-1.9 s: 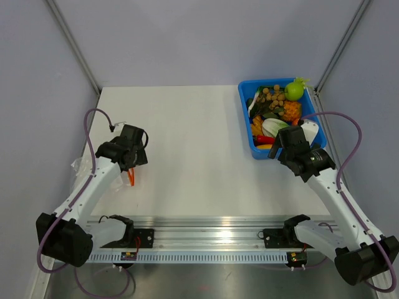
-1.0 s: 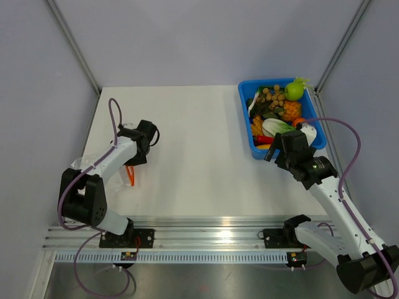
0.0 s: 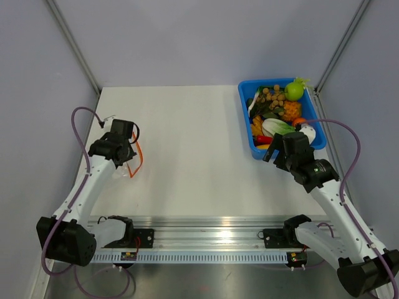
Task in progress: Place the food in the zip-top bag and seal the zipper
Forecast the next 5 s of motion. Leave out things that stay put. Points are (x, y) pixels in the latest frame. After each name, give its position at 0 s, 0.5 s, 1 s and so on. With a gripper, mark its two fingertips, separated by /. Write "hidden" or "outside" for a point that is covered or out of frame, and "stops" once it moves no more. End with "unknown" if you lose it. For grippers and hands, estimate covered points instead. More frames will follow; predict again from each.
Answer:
clear zip-top bag with orange zipper: (113, 160) (142, 156) (145, 155) (146, 154) (144, 156) (144, 157) (148, 156) (163, 151) (171, 146) (174, 145) (174, 146)
robot's left gripper: (125, 156)/(125, 156) (152, 150)/(152, 150) (155, 148)/(155, 148) (156, 146)/(156, 146) (145, 149)/(161, 145) (156, 151)/(167, 149) (157, 151)/(157, 151) (168, 143)/(168, 143) (174, 136)/(174, 136) (176, 136)/(176, 136) (177, 139)/(177, 139)
robot's right gripper: (267, 154)/(288, 162) (238, 150)/(258, 155) (188, 154)/(202, 157) (168, 156)/(172, 156) (170, 158)/(170, 158) (169, 157)/(169, 157) (175, 158)/(175, 158) (187, 150)/(201, 150) (243, 120)/(261, 122) (260, 141)/(275, 143) (263, 154)/(277, 158)

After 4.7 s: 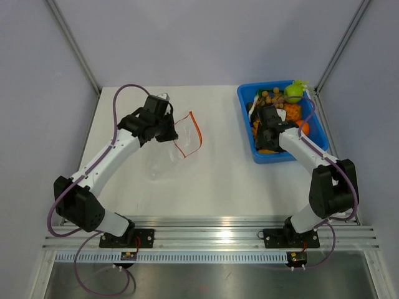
clear zip-top bag with orange zipper: (175, 145) (174, 147) (179, 149) (195, 146) (197, 145) (199, 144) (198, 145) stops
blue plastic bin: (282, 121) (282, 129) (282, 134) stops
green onion: (259, 100) (258, 108) stops
bunch of tan longans with leaves: (271, 104) (270, 111) (269, 117) stops
green apple: (293, 93) (293, 99) (293, 103) (292, 103) (292, 104) (292, 104) (292, 104) (292, 104) hidden (292, 104) hidden
robot's left gripper: (177, 137)/(177, 137) (179, 140)/(179, 140) (181, 141)/(181, 141) (204, 135)/(204, 135) (205, 135)/(205, 135) (205, 137)/(205, 137) (205, 138)/(205, 138) stops
robot's right gripper: (261, 147)/(276, 150) (260, 160)/(274, 165) (258, 128)/(272, 135) (259, 125)/(269, 131) (253, 125)/(258, 129) (251, 121)/(257, 125) (249, 120)/(254, 124) (251, 122)/(251, 122) (253, 117)/(257, 119) (249, 119)/(254, 122) (252, 120)/(252, 120)

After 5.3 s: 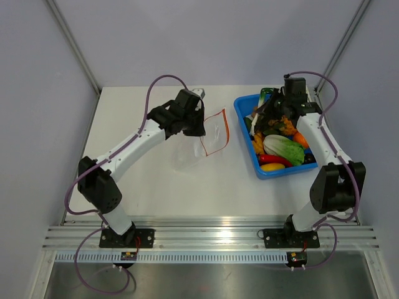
clear zip-top bag with orange zipper: (200, 140) (200, 139) (202, 140) (205, 141) (211, 140) (219, 138) (218, 139) (216, 139) (214, 140) (216, 139) (219, 138)
green onion: (262, 107) (264, 120) (247, 121) (241, 123) (244, 123) (248, 121) (245, 127) (241, 137) (240, 141) (240, 140) (240, 138)
robot's left gripper: (205, 133)/(205, 133) (206, 131)/(206, 131) (208, 132)/(208, 132) (211, 132)/(211, 132) (214, 131)/(214, 131) (223, 127)/(223, 127) stops
robot's right gripper: (258, 112)/(258, 112) (261, 126)/(261, 126) (242, 130)/(242, 130) (231, 129)/(231, 129) (232, 127)/(232, 127) (230, 128)/(230, 128) (225, 132)/(236, 135) (245, 122)/(256, 126) (258, 140)/(268, 149) (250, 137)/(256, 144) (255, 133)/(255, 133)

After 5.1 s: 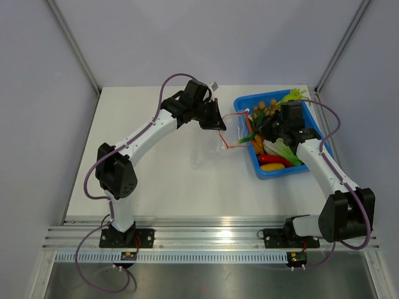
clear zip-top bag with orange zipper: (219, 138) (220, 139) (219, 138) (215, 139) (215, 135) (219, 137) (219, 138) (219, 138) (216, 138) (213, 139) (210, 139)
green onion: (240, 137) (235, 137) (230, 140) (225, 145) (224, 143) (227, 142) (228, 143) (228, 143) (224, 144) (221, 146) (218, 148)
robot's right gripper: (254, 130)/(254, 130) (246, 127)/(246, 127) (238, 133)/(238, 133) (233, 140)/(233, 140) (223, 136)/(231, 139) (244, 128)/(258, 132) (248, 137)/(258, 142) (243, 129)/(251, 132) (237, 129)/(245, 132) (234, 131)/(234, 131) (225, 135)/(225, 135)

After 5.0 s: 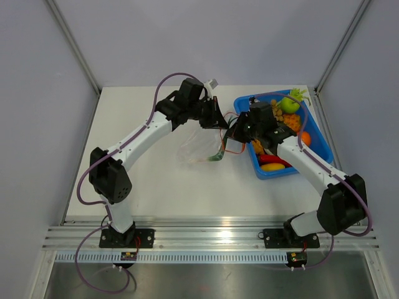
green onion: (218, 148) (213, 149) (215, 149) (226, 149) (227, 147) (224, 146) (222, 147) (220, 148) (220, 148) (220, 150) (222, 147)
robot's left gripper: (228, 127)/(228, 127) (229, 128)/(229, 128) (229, 129)/(229, 129) (227, 129)/(227, 129) (227, 129)/(227, 129) (222, 129)/(222, 129) (219, 133)/(219, 133) stops
robot's right gripper: (225, 135)/(225, 135) (221, 138)/(221, 138) (222, 138)/(222, 138) (232, 127)/(242, 130) (264, 119)/(275, 125) (280, 123)/(294, 131) (270, 125)/(284, 131) (263, 124)/(273, 130) (256, 128)/(264, 133) (258, 130)/(260, 131) (263, 124)/(263, 124)

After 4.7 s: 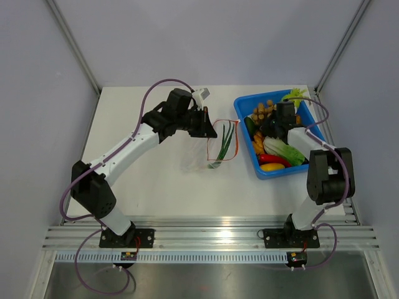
clear zip-top bag with orange zipper: (210, 145) (215, 140) (218, 136) (219, 135) (213, 133) (207, 134) (220, 140) (226, 141) (228, 138) (232, 138) (233, 143)
green onion: (220, 149) (224, 145) (227, 141) (227, 141) (219, 142) (212, 143) (227, 151) (233, 152) (232, 149) (233, 149) (234, 154)
bunch of tan longans with leaves: (267, 116) (270, 110) (267, 107) (246, 118) (238, 127) (240, 130) (249, 133) (251, 136) stops
robot's left gripper: (217, 135)/(217, 135) (222, 125)/(222, 125) (225, 125)/(225, 125) (228, 124)/(228, 124) (232, 123)/(232, 123) (234, 122)/(234, 122) (247, 126)/(247, 126) (253, 134)/(253, 134) (252, 137)/(252, 137) (252, 137)/(252, 137) (248, 134)/(248, 134)
robot's right gripper: (260, 129)/(260, 129) (266, 124)/(266, 124) (263, 122)/(263, 122) (237, 137)/(237, 137) (230, 145)/(230, 145) (232, 148)/(232, 148) (243, 148)/(243, 148) (247, 155)/(247, 155) (246, 153)/(246, 153) (242, 142)/(242, 142) (246, 140)/(258, 142)

